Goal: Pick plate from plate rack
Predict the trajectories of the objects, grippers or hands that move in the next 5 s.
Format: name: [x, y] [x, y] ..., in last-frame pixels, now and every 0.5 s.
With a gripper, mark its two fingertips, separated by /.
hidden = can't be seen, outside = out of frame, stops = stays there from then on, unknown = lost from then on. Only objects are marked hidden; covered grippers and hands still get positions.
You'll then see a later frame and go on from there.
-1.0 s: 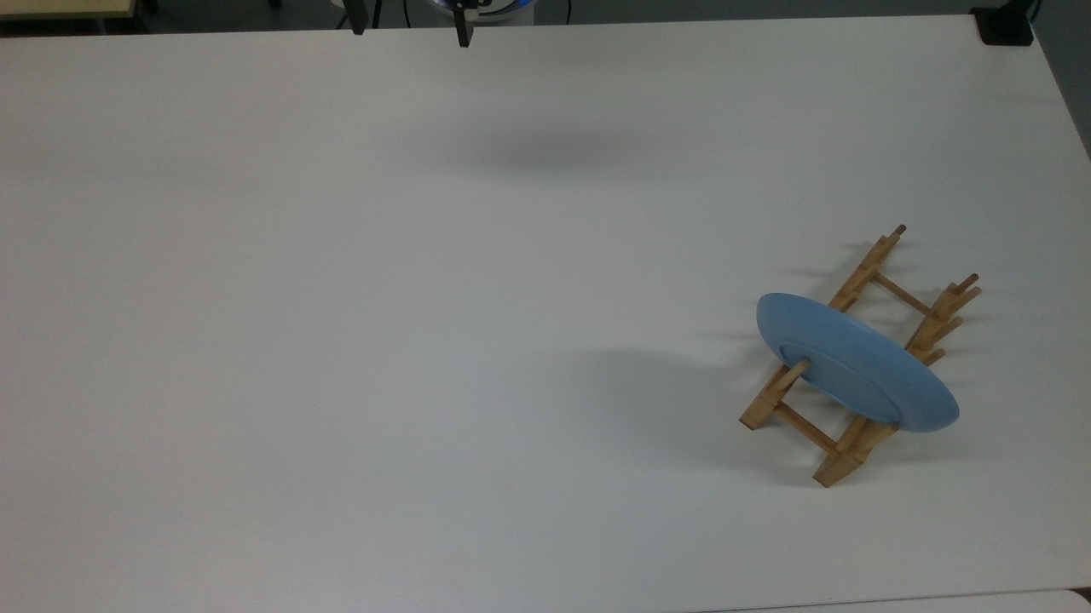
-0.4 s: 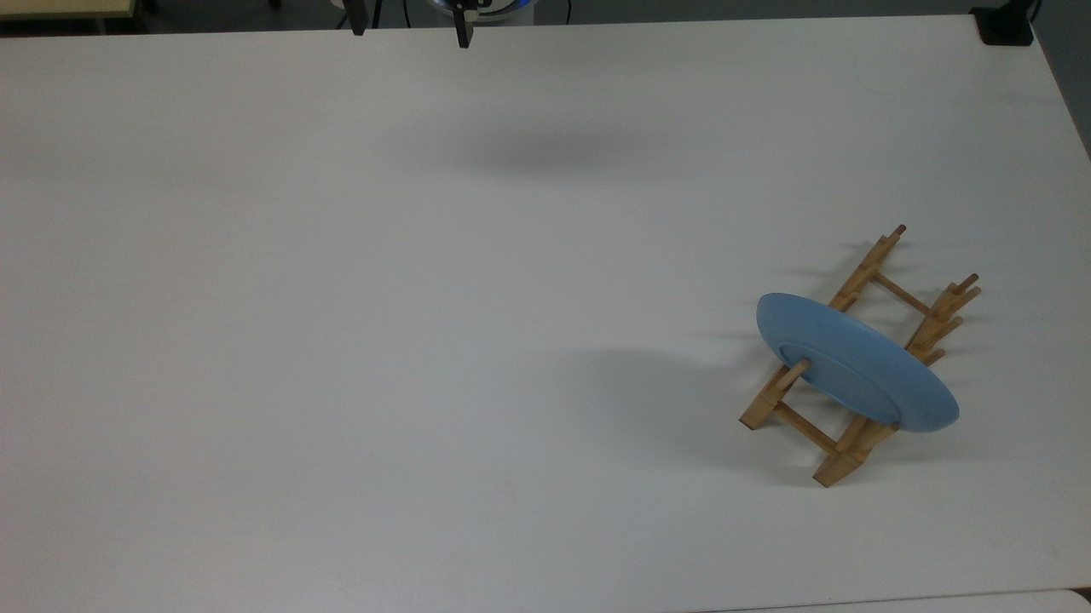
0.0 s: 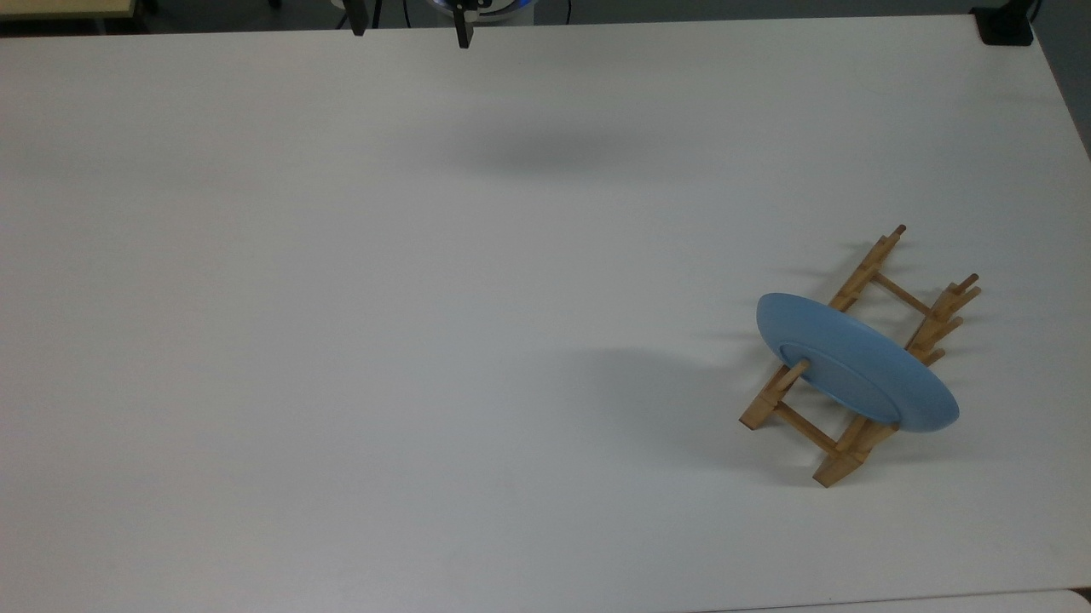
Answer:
blue plate: [857, 361] [857, 361] [857, 361] [857, 361] [857, 361] [857, 361] [857, 361] [857, 361] [857, 361] [863, 367] [888, 376]
gripper: [367, 31]/[462, 42] [368, 32]/[463, 43] [360, 20]/[455, 34] [347, 21]/[447, 29] [397, 35]/[498, 38] [533, 100]/[641, 109] [657, 246]/[758, 264] [729, 262]/[830, 273] [764, 304]/[858, 312] [779, 330]/[836, 335] [802, 331]/[830, 333]

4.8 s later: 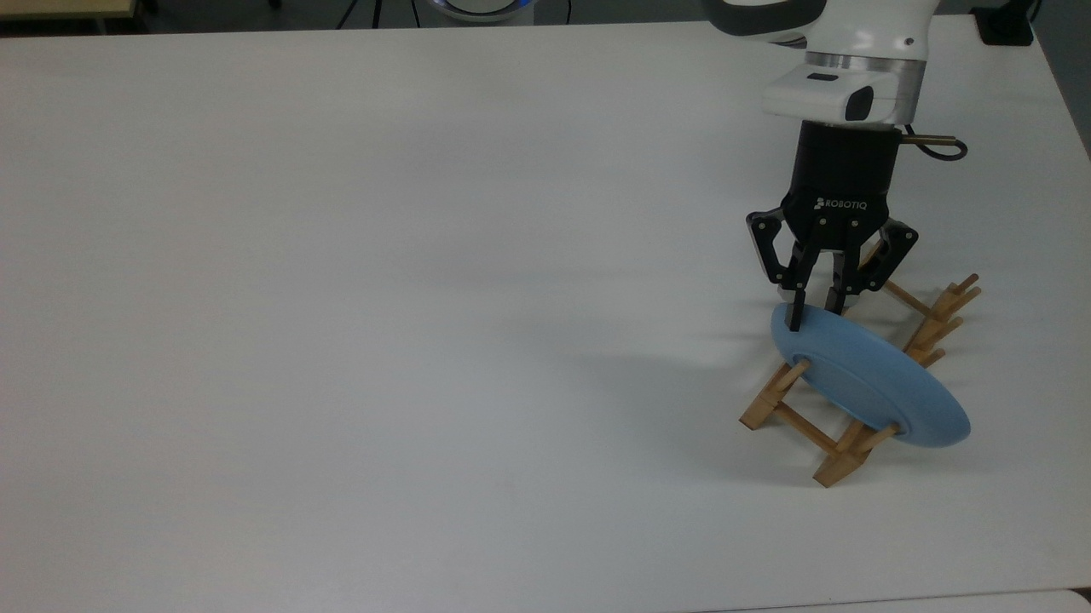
blue plate: [871, 375] [919, 375] [949, 332] [767, 268] [571, 153] [431, 104] [417, 182] [416, 216] stops
wooden plate rack: [859, 354] [886, 363] stops
gripper: [795, 332]/[829, 335] [813, 331]/[820, 332] [833, 288]/[841, 288] [652, 220]/[659, 222] [466, 105]/[474, 106] [335, 101]/[341, 100] [337, 181]/[342, 181] [335, 219]/[343, 217] [266, 201]/[337, 199] [317, 33]/[402, 48] outside/[485, 7]

